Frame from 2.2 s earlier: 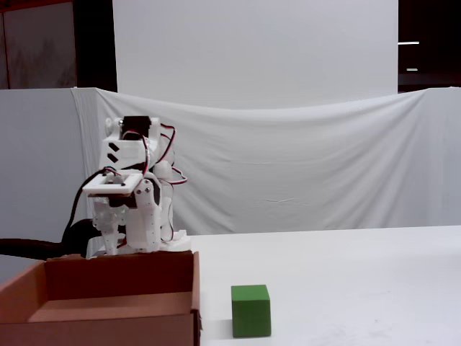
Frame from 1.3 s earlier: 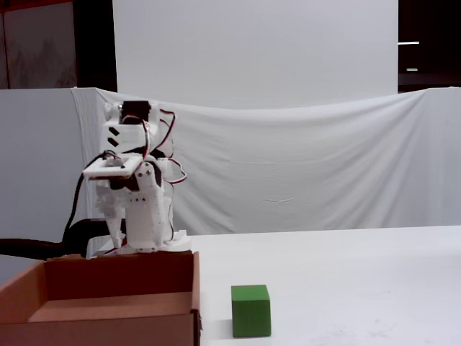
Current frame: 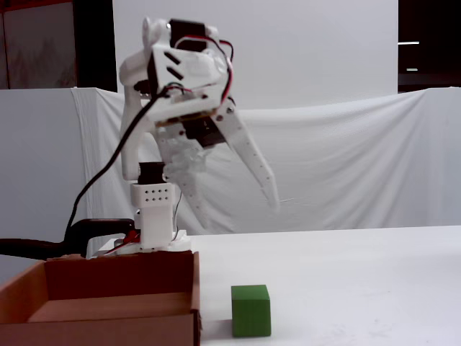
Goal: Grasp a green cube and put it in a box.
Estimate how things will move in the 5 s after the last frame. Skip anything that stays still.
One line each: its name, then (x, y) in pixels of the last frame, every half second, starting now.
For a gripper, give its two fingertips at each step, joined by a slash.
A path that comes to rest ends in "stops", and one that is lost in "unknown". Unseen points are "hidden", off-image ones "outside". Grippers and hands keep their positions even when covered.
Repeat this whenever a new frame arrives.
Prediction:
green cube: (251, 311) (251, 311) (251, 311) (251, 311) (248, 311) (242, 306) (236, 296) (227, 248) (169, 221) (121, 253) (103, 306)
white robot gripper: (207, 227)/(277, 212) (224, 262)/(294, 248) (222, 289)/(293, 277) (220, 308)/(285, 299) (221, 318)/(276, 311) (218, 311)/(267, 306) (213, 297)/(261, 294) (205, 248)/(251, 243) (147, 220)/(193, 217) (99, 250)/(146, 250) (80, 299)/(130, 302)

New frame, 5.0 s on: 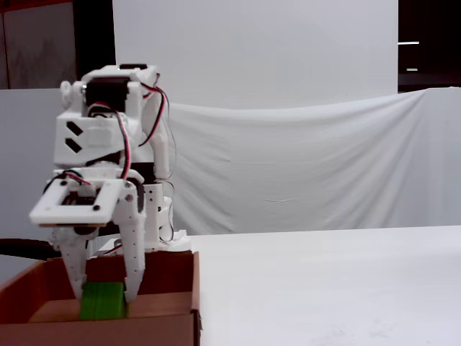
green cube: (103, 306) (96, 319) stops
white robot gripper: (80, 299)/(130, 302) (72, 305)/(138, 304) (88, 232)/(134, 233) (98, 218)/(135, 220) (104, 244)/(141, 246) (108, 259)/(145, 262) (111, 261)/(149, 261) (116, 263)/(154, 259) (116, 263)/(155, 259) (117, 263)/(149, 261) (116, 263)/(144, 262)

